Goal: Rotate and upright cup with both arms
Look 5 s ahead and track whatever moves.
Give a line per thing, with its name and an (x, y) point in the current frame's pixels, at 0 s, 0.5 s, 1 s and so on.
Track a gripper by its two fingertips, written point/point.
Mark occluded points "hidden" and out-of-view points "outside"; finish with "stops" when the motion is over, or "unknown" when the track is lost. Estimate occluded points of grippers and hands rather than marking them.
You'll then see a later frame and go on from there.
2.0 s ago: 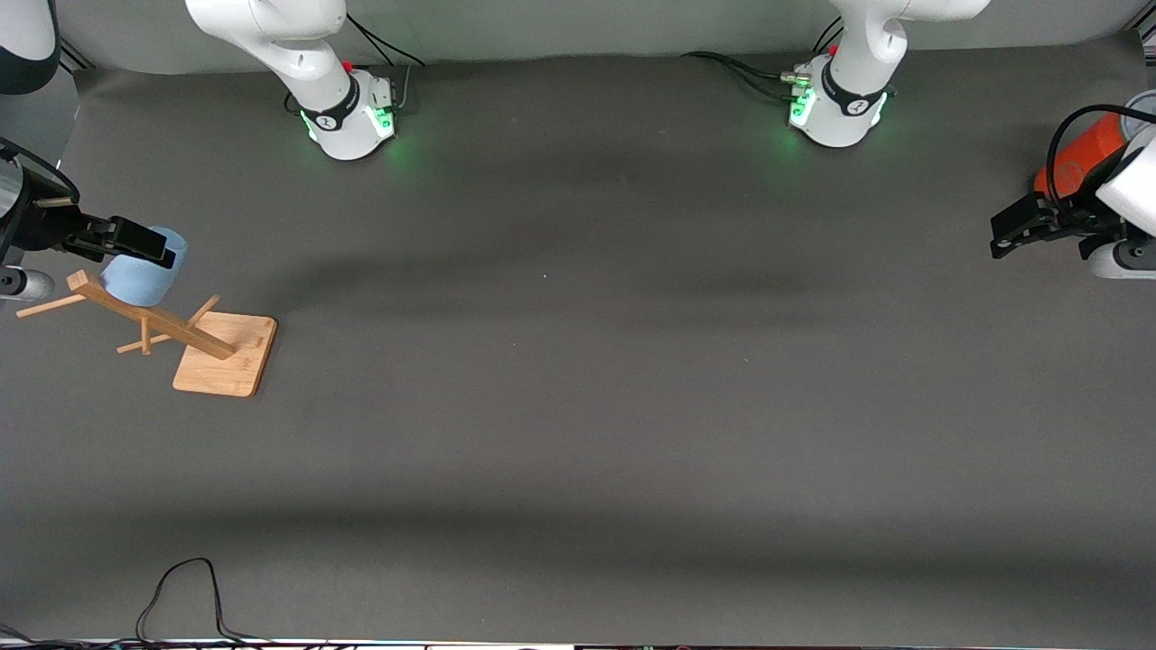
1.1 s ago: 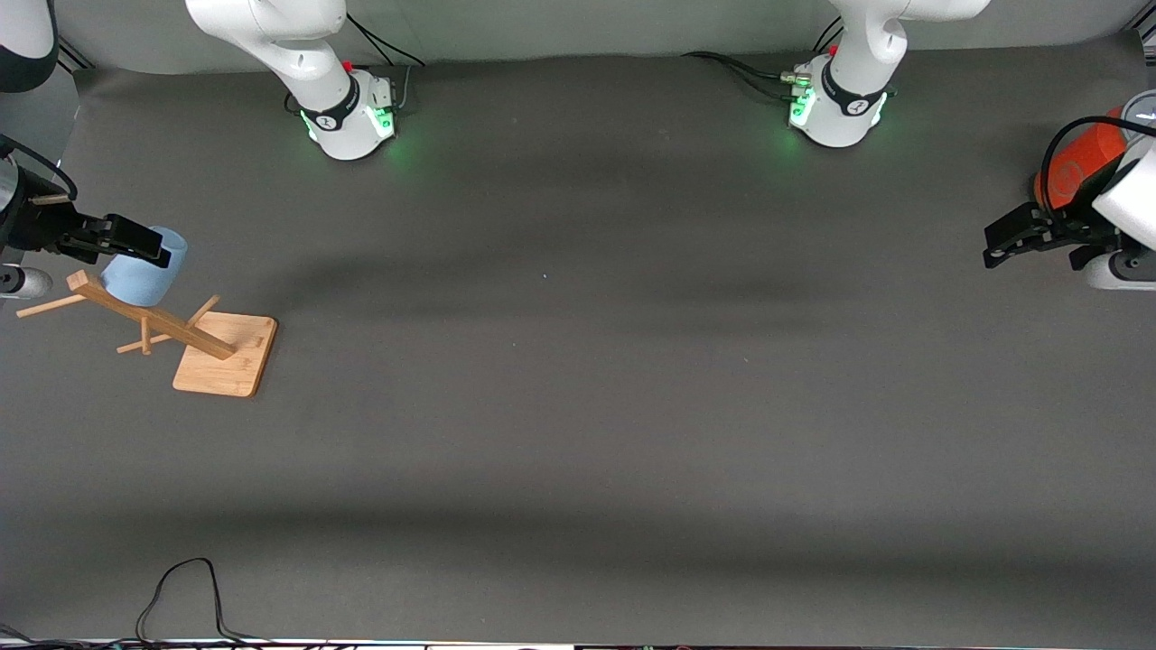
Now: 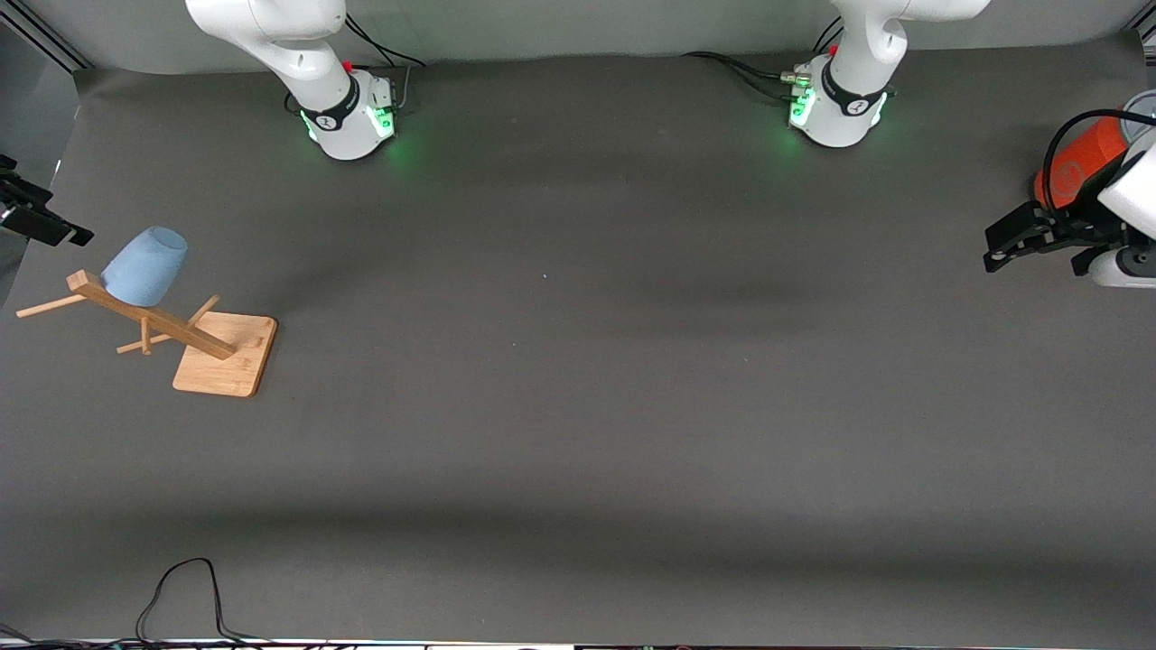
light blue cup: (144, 265) (144, 265) (144, 265) (144, 265) (144, 262) (169, 236) (262, 216) (422, 218) (583, 220) (641, 263) (650, 295)
robot's right gripper: (51, 200)/(88, 238) (97, 223)/(125, 263) (130, 244)/(155, 282) (136, 250)/(157, 282) (136, 249)/(156, 280) (151, 220)/(174, 253) (257, 189)/(277, 227) (435, 176)/(451, 218) (580, 198)/(591, 239) (636, 244)/(639, 282) (646, 281)/(649, 315)

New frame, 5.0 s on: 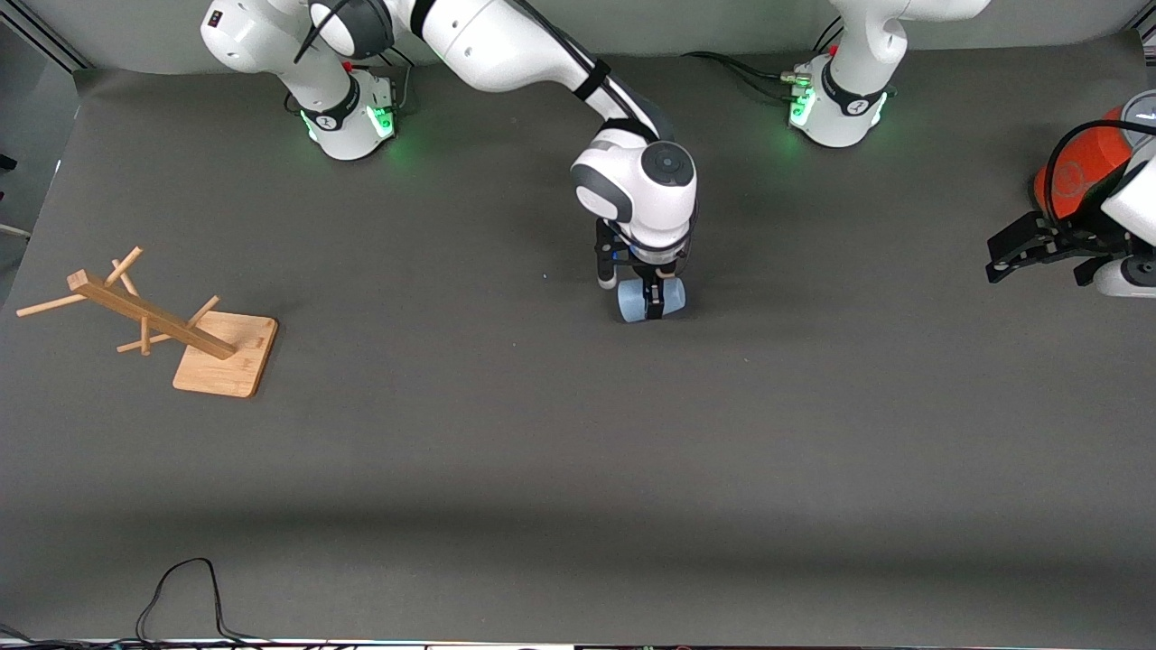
light blue cup: (650, 298) (658, 310) (659, 315) (659, 318) (659, 321) (659, 321) (659, 321) (659, 319) (659, 312) (657, 302) (657, 295)
robot's left gripper: (993, 275)/(1075, 278) (992, 275)/(1075, 278) (992, 275)/(1074, 278) (991, 275)/(1073, 278) (988, 274)/(1070, 277) (906, 258)/(984, 260) (740, 293)/(808, 281) (637, 306)/(689, 291) (624, 312)/(669, 298) (631, 321)/(672, 308) (618, 300)/(656, 290)
robot's right gripper: (646, 282)/(649, 316) (647, 293)/(650, 330) (647, 295)/(649, 336) (651, 282)/(651, 327) (565, 223)/(572, 281) (322, 190)/(352, 249) (147, 217)/(196, 252) (94, 264)/(155, 277) (91, 290)/(158, 290) stops

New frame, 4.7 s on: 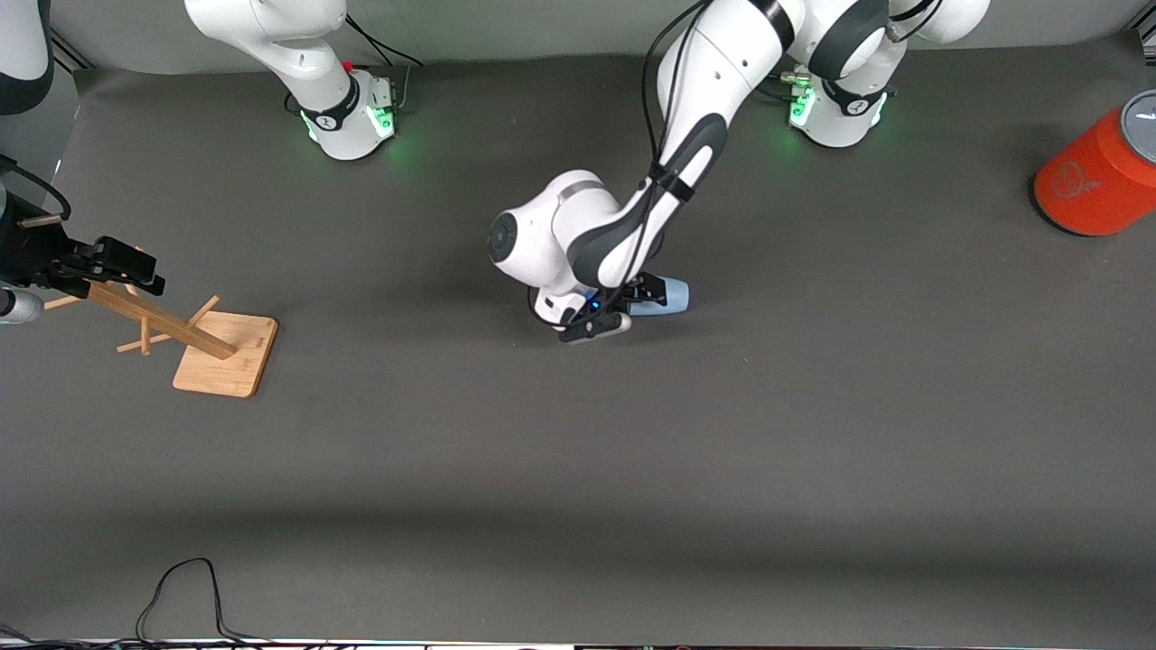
light blue cup: (657, 298) (656, 292) (656, 286) (627, 285) (601, 285) hidden hidden (603, 285) stops
robot's left gripper: (623, 313)/(664, 301) (630, 290)/(659, 281) (653, 280)/(660, 277) (639, 277)/(643, 276) (590, 295)/(595, 294) (596, 292)/(601, 291) (621, 287)/(626, 286) (608, 283)/(626, 278) (609, 287)/(657, 271) (731, 328)/(793, 310) (922, 309)/(997, 299)

